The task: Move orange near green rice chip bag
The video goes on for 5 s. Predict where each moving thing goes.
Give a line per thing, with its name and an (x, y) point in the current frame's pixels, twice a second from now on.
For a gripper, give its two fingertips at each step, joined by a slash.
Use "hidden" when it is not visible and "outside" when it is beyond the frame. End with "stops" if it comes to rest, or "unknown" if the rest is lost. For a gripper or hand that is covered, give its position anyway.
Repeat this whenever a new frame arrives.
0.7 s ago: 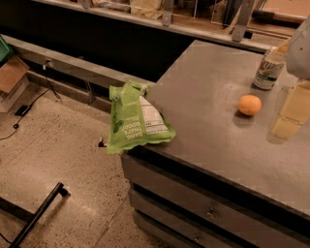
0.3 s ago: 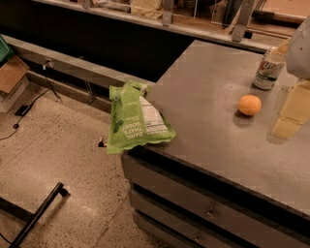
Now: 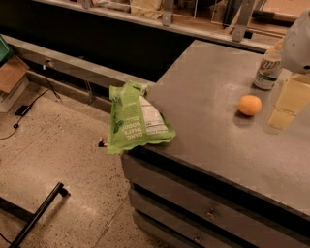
orange: (249, 105) (249, 105) (249, 104) (249, 103) (249, 102) (249, 99) (251, 96) (253, 91) (252, 84) (232, 91) (211, 103)
robot gripper: (272, 131)/(264, 55) (264, 118)/(258, 58) (258, 113)/(253, 67) (253, 112)/(250, 78) (248, 111)/(246, 90) (248, 108)/(246, 93) (251, 105)/(249, 90) (253, 100)/(251, 85) (252, 93)/(249, 78) (233, 101)/(230, 85) (213, 113)/(209, 97)

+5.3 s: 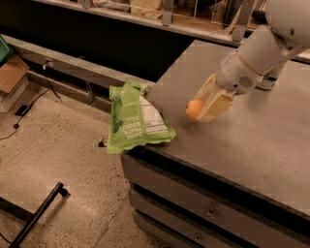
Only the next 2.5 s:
orange: (197, 110) (193, 111) (189, 113) (188, 115) stops
robot gripper: (200, 120)/(195, 104) (196, 120)/(191, 104) (194, 124)/(188, 99) (202, 132)/(191, 87) (209, 133)/(198, 80) (217, 131)/(207, 75)

